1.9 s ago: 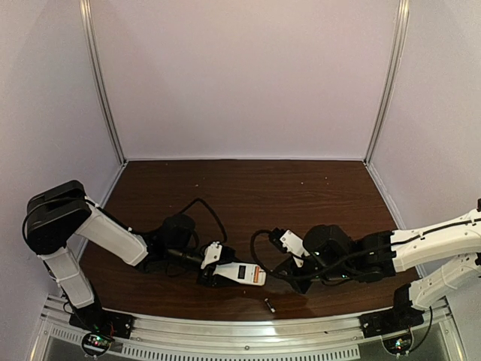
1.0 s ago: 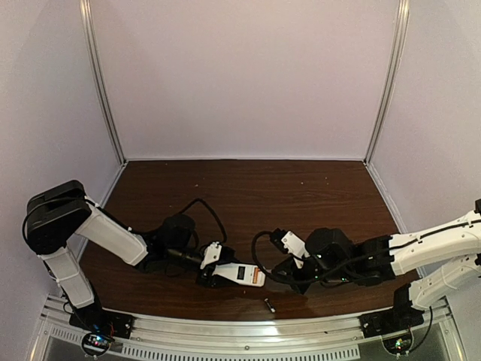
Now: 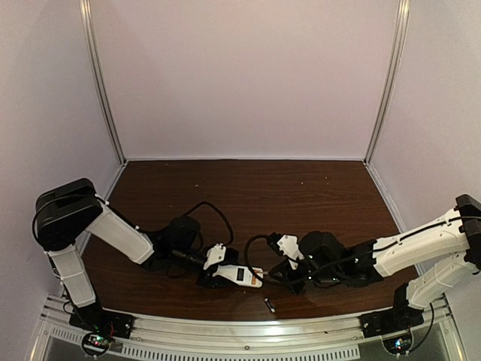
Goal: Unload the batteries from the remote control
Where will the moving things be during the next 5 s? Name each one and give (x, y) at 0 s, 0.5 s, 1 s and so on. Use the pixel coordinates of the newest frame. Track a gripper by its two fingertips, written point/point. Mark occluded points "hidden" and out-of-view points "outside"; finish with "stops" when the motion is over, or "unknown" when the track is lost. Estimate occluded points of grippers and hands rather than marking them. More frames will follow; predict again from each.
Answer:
right gripper: (268, 270)/(268, 277) (265, 270)/(265, 277) (260, 267)/(259, 274) (261, 269)/(261, 276) (264, 276)/(264, 283) (267, 279)/(267, 286) (265, 278)/(265, 284) (266, 275)/(265, 282) (267, 272)/(266, 278) (275, 263)/(274, 269) (275, 263)/(274, 270)

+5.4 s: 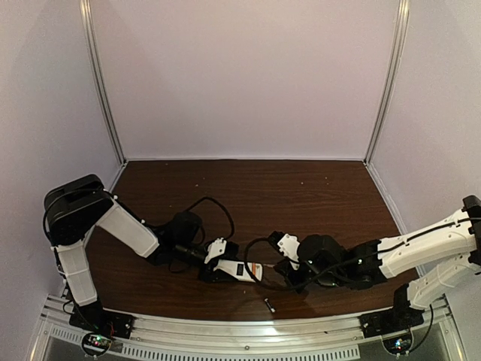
orange battery: (253, 271) (253, 271) (253, 271) (252, 271) (253, 272) (254, 272) (257, 265) (262, 257) (274, 240) (291, 215) (295, 208)
clear-handled screwdriver: (281, 268) (278, 271) (275, 273) (273, 272) (271, 274) (269, 275) (270, 269) (273, 260) (286, 243) (306, 214) (308, 207)
right gripper: (275, 263)/(274, 270) (271, 266)/(270, 273) (267, 269)/(266, 276) (265, 269)/(264, 276) (263, 271)/(262, 277) (261, 271)/(260, 278) (261, 263)/(261, 271) (264, 254)/(263, 262) (278, 237)/(276, 245) (298, 209)/(297, 218) (300, 202)/(299, 211)

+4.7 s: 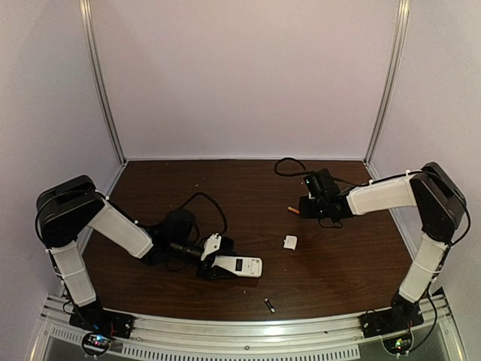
white remote control: (237, 265) (236, 265) (236, 254) (208, 237) (192, 236) (184, 243) (186, 248) stops
clear-handled screwdriver: (308, 209) (308, 205) hidden (313, 205) (306, 212) (295, 222) (283, 235) (271, 241) (259, 244) (247, 252) (243, 255)
left gripper: (235, 254)/(233, 276) (234, 253)/(232, 275) (233, 242)/(235, 264) (201, 233)/(214, 245) (183, 235)/(201, 241) (175, 242)/(194, 246) (176, 244)/(196, 247) (178, 234)/(191, 236) (167, 232)/(180, 229) (165, 235)/(179, 230) (164, 235)/(179, 231)
right gripper: (301, 205)/(300, 213) (300, 200)/(299, 209) (301, 198)/(300, 206) (304, 198)/(302, 205) (298, 204)/(296, 211) (288, 214)/(285, 221) (276, 227)/(274, 233) (264, 233)/(262, 239) (253, 236)/(250, 240) (247, 239)/(242, 243) (247, 234)/(239, 237)

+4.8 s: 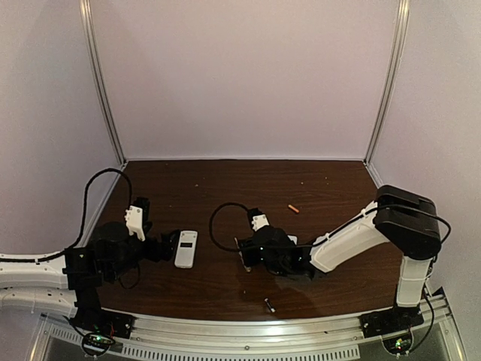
left gripper: (165, 235)/(179, 231) (163, 235)/(178, 231) (157, 219)/(168, 212) (139, 196)/(147, 193) (125, 199)/(133, 197) stops
right gripper: (246, 240)/(238, 244) (251, 222)/(240, 223) (300, 188)/(289, 189) (339, 173)/(331, 173) (352, 175)/(346, 175) (364, 188)/(357, 189) (366, 199)/(359, 198) (365, 203)/(357, 201) (364, 196)/(356, 194) stops

